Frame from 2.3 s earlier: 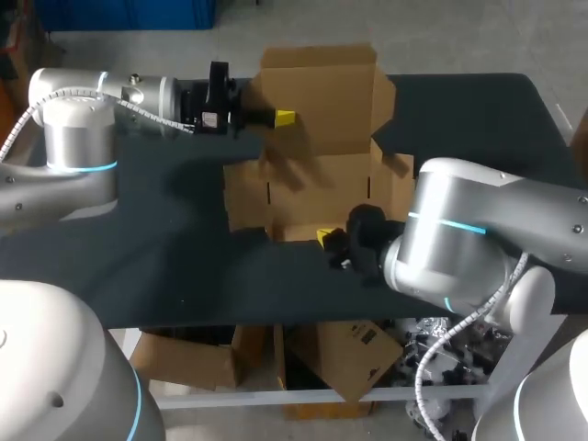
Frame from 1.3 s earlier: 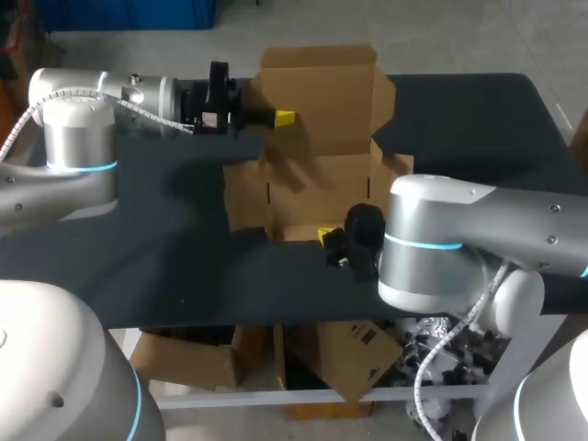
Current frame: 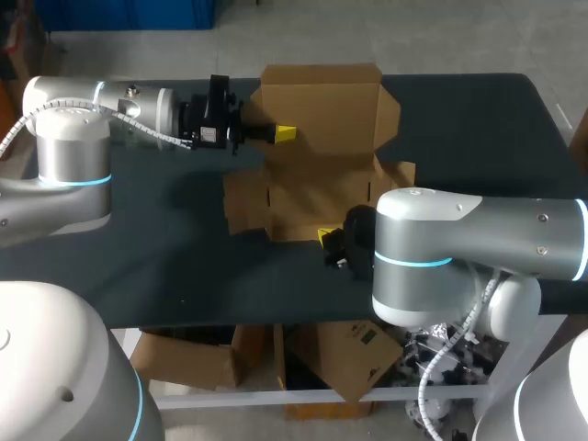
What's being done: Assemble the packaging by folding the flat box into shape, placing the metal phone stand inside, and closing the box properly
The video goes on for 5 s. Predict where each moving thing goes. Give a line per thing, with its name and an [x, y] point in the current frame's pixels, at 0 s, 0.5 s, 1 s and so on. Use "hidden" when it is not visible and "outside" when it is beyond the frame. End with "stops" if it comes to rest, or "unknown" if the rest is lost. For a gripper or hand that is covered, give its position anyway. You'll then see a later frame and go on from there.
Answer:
brown cardboard box: [321, 160] [321, 164] [322, 168] stops
robot's left gripper: [287, 129] [289, 142] [291, 153] [292, 160] stops

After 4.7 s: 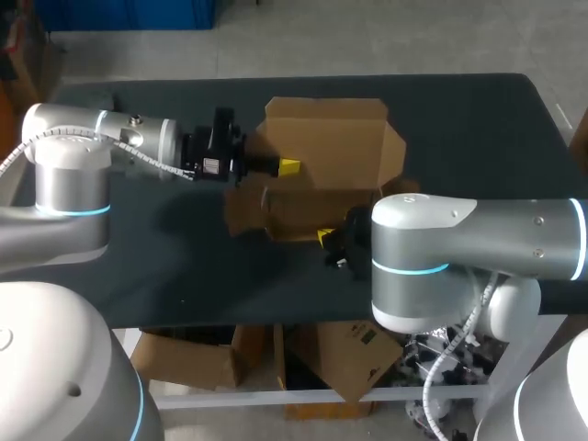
robot's right gripper: [326, 235] [326, 235] [332, 239] [348, 253] [362, 261] [389, 264] [424, 268] [455, 267] [467, 259] [457, 242] [445, 232]

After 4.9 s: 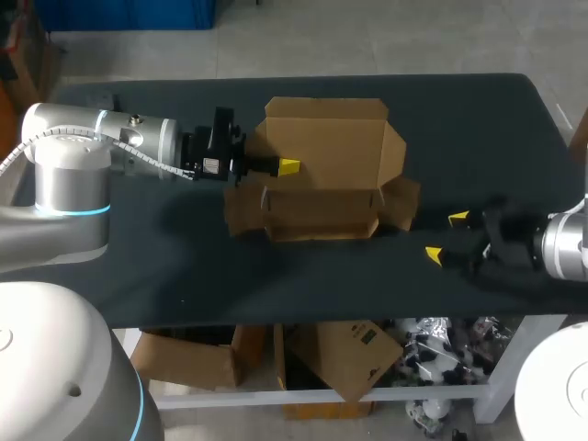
robot's right gripper: [447, 235] [437, 225] [422, 213] [413, 208] [410, 210] [407, 215] [404, 218] [400, 221] [391, 226] [383, 229] [375, 229]

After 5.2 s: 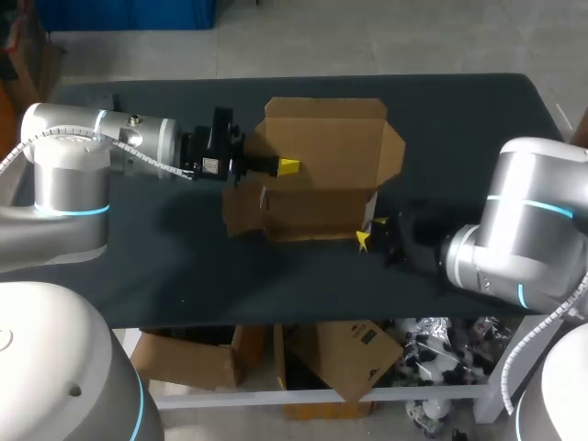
robot's right gripper: [372, 230] [372, 236] [383, 246] [390, 255] [404, 252] [411, 241] [406, 227] [395, 217] [387, 215] [382, 213] [380, 213]

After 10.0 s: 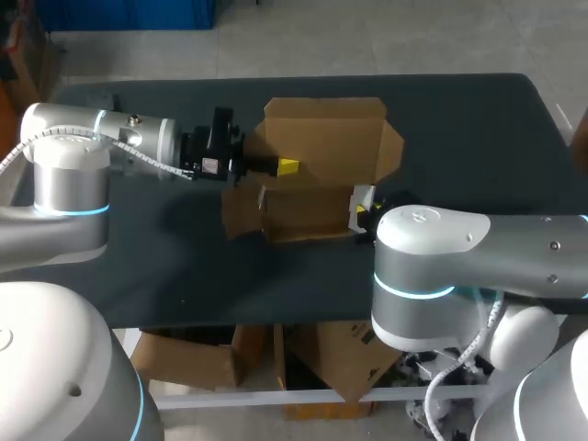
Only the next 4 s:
brown cardboard box: [315, 171] [315, 171] [316, 173] [317, 179] [321, 184] [330, 190] [336, 204] [338, 210] [347, 197]
robot's left gripper: [290, 163] [289, 163] [289, 163] [291, 163] [297, 161] [291, 166] [278, 173] [262, 168] [250, 170]
robot's right gripper: [370, 210] [371, 210] [372, 211] [370, 214] [380, 217] [389, 213] [393, 212] [398, 207] [404, 203]

